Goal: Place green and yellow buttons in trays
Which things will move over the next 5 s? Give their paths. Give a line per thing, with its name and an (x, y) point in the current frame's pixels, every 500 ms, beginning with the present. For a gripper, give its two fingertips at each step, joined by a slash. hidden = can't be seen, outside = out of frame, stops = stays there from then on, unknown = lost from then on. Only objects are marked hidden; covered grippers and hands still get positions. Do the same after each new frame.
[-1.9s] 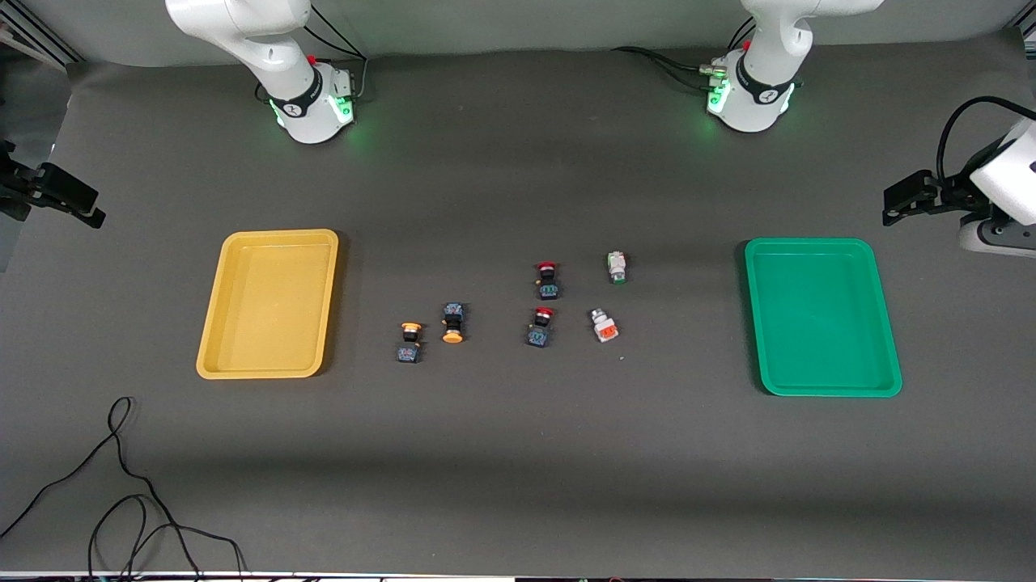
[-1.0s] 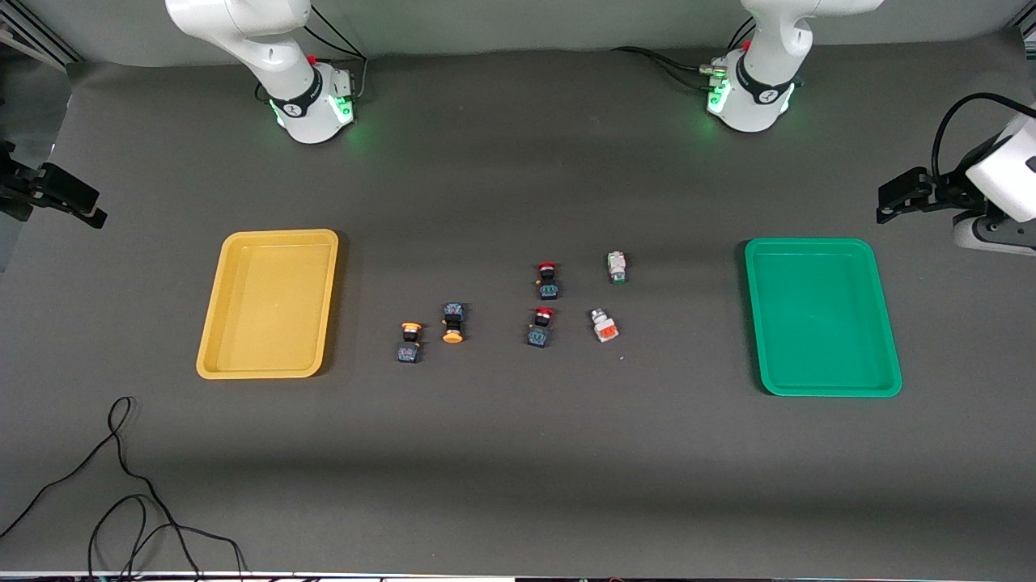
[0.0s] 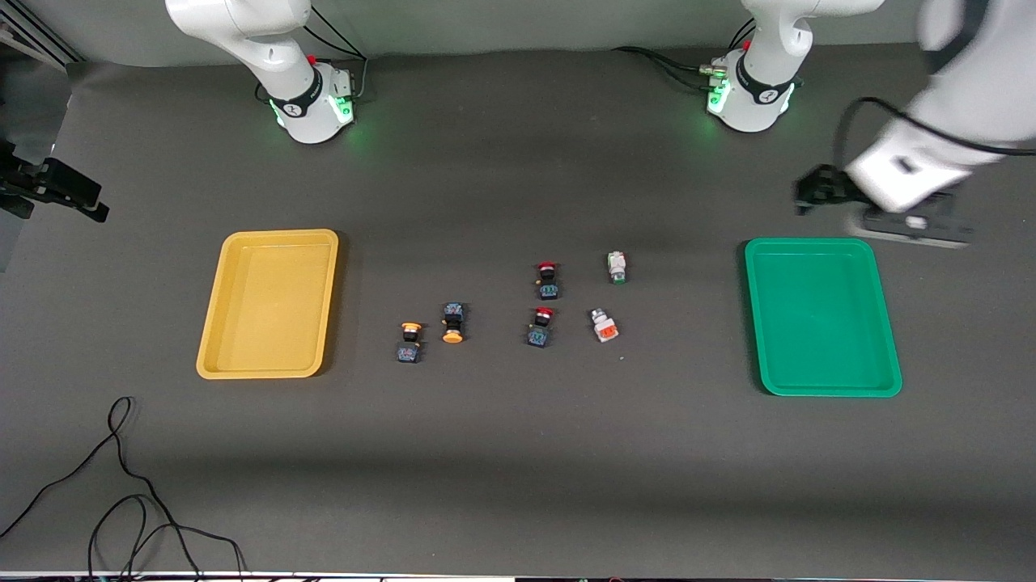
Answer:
black button with yellow cap: (410, 341) (410, 341) (410, 341) (410, 341) (410, 341) (410, 341) (410, 341) (408, 342) (397, 341) (334, 331) (270, 317)
white button with green cap: (617, 267) (617, 267) (617, 267) hidden hidden hidden hidden hidden (780, 270) (852, 302) (795, 318)
robot's left gripper: (797, 210)/(860, 217) (663, 206)/(720, 208) (605, 206)/(659, 206) (597, 244)/(643, 244) (593, 268)/(634, 266) (602, 269)/(626, 267) (618, 273)/(633, 271) (652, 253)/(671, 250) (778, 271)/(798, 268) (840, 305)/(859, 303) (785, 319)/(800, 318)
robot's right gripper: (35, 213)/(104, 216) (69, 231)/(135, 228) (133, 272)/(189, 269) (205, 303)/(255, 304) (296, 327)/(344, 333) (353, 338)/(395, 349) (374, 340)/(415, 350) (382, 344)/(419, 354) (397, 349)/(414, 353) (322, 338)/(341, 342) (263, 323)/(281, 324)

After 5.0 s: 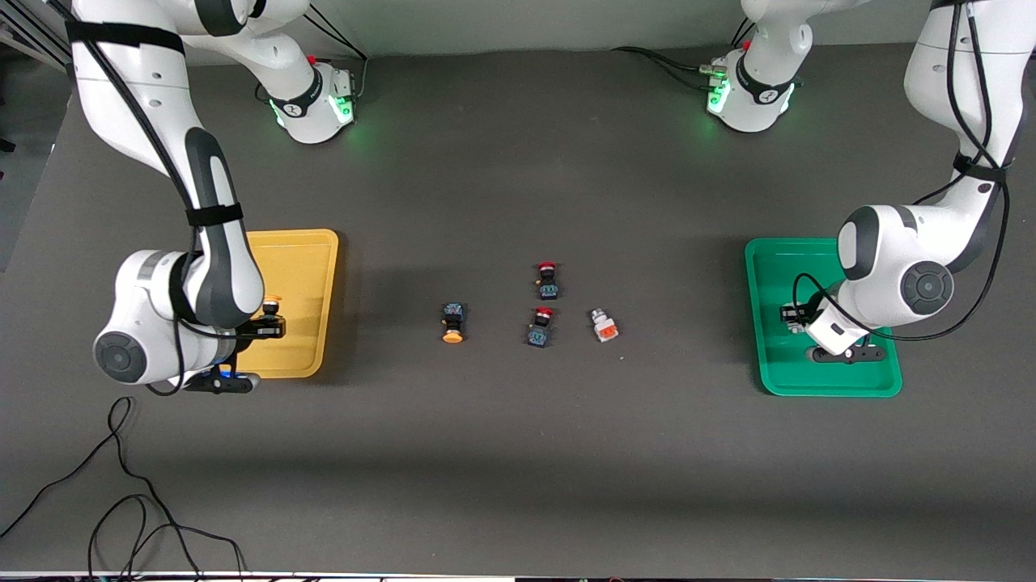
black button with yellow cap: (453, 322) (453, 322) (453, 322) (453, 322) (453, 322) (453, 322) (455, 323) (449, 328) (375, 319) (282, 310) (238, 316)
white and orange button: (604, 325) (604, 325) (604, 325) (604, 325) hidden hidden hidden (610, 324) (685, 293) (824, 290) (868, 300)
robot's left gripper: (785, 319)/(800, 318) (791, 319)/(830, 318) (847, 322)/(903, 319) (722, 328)/(777, 324) (615, 325)/(664, 316) (588, 332)/(629, 319) (594, 330)/(620, 321) (608, 335)/(625, 329) (674, 302)/(696, 297) (821, 294)/(845, 292) (874, 306)/(896, 307)
robot's right gripper: (263, 323)/(281, 324) (271, 322)/(288, 322) (265, 321)/(298, 322) (255, 319)/(296, 320) (329, 315)/(371, 321) (402, 321)/(443, 331) (437, 326)/(475, 334) (450, 333)/(468, 337) (383, 323)/(402, 326) (271, 315)/(291, 314) (224, 321)/(242, 319)

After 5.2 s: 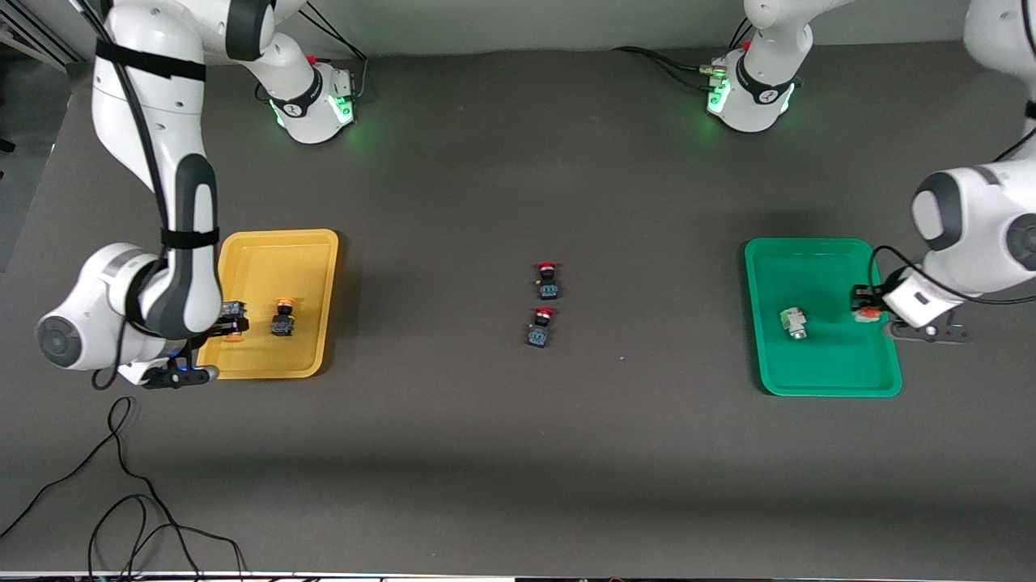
white and orange button: (866, 304) (847, 312) stops
robot's left gripper: (856, 307)/(876, 308) (836, 315)/(856, 316) (872, 306)/(921, 310) (933, 269)/(998, 273) (878, 239)/(945, 242) (853, 228)/(921, 232) (869, 223)/(938, 228) stops
robot's right gripper: (226, 326)/(244, 324) (233, 333)/(251, 331) (222, 334)/(260, 329) (204, 324)/(245, 319) (114, 276)/(164, 276) (60, 252)/(110, 257) (66, 250)/(116, 254) (69, 250)/(119, 254) (71, 248)/(120, 251) (55, 241)/(109, 242) (18, 226)/(79, 230)

